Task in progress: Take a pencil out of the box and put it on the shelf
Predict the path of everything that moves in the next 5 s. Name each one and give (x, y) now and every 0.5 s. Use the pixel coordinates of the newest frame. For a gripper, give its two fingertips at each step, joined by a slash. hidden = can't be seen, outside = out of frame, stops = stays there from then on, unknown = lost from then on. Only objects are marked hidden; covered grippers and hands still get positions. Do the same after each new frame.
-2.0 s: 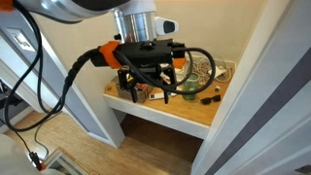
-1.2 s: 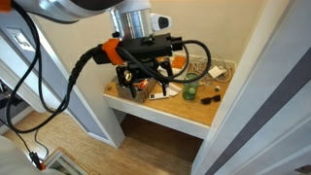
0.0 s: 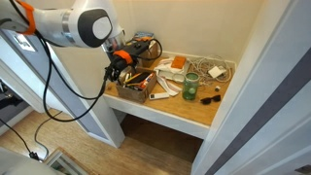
yellow pencil: (133, 78) (133, 78) (133, 78) (133, 78) (133, 78) (133, 78) (133, 78) (133, 78) (133, 78) (134, 77) (139, 71)
gripper: (134, 73)/(120, 84) (137, 79)/(124, 88) (138, 79)/(125, 88) (133, 78)/(123, 87) (136, 77)/(128, 86) (139, 78)/(132, 86) (139, 81)/(134, 87) (139, 82)/(135, 87) (139, 83)/(136, 86) (138, 83)/(137, 84) (138, 77)/(137, 77)

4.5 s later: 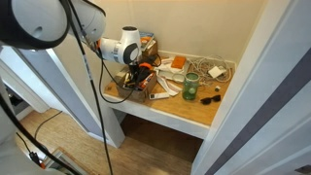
yellow pencil: (134, 77) (139, 71) (143, 65) (150, 61) (151, 60) (155, 66) hidden hidden hidden hidden hidden
gripper: (138, 83)/(137, 84) (138, 77)/(137, 78) (146, 68)/(145, 69) (155, 65)/(154, 66) (155, 64)/(153, 64) (164, 68)/(162, 68) (171, 76)/(169, 77) (170, 77)/(169, 77) (170, 87)/(169, 87) (173, 94)/(172, 94) (175, 101)/(174, 101)

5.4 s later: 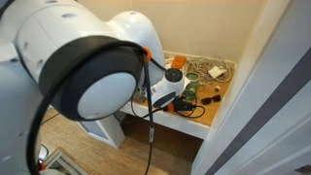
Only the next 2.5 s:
gripper: (175, 101)/(174, 101) (179, 103)/(173, 103) (178, 94)/(166, 95) (170, 84)/(155, 83) (158, 76)/(144, 74) (165, 71)/(150, 70)

